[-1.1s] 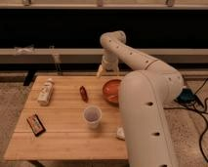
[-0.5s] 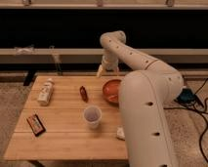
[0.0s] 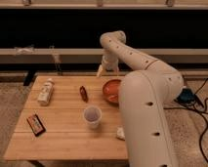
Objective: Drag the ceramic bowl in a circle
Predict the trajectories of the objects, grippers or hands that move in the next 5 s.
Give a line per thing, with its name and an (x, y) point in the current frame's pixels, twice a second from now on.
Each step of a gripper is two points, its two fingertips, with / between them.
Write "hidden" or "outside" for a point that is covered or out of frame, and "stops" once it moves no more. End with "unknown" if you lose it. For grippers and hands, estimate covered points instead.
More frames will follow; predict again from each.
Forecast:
red ceramic bowl: (115, 91) (115, 91) (115, 91) (115, 91) (115, 91) (115, 91) (115, 91) (115, 91) (116, 91) (111, 90) (103, 91)
robot's right gripper: (98, 79)/(117, 76) (98, 79)/(117, 76) (98, 79)/(117, 76) (98, 79)/(117, 76) (96, 88)/(114, 85) (94, 96)/(112, 93) (95, 97)/(113, 94) (98, 98)/(111, 96) (105, 95)/(107, 95) (99, 90)/(100, 90) (87, 91)/(88, 90)

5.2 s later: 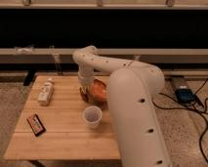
red ceramic bowl: (99, 91) (111, 95) (115, 91) (117, 88) (108, 89) (106, 90) (114, 91) (123, 91) (117, 88) (110, 89) (105, 91)
robot's right gripper: (86, 93)/(87, 92) (97, 94)/(98, 94) (109, 90)/(110, 90) (103, 86)/(104, 86) (93, 87)/(94, 87) (91, 92)/(92, 92) (102, 95)/(103, 94) (109, 91)/(110, 91) (99, 89)/(106, 87) (87, 93)/(103, 89) (87, 94)/(103, 89)

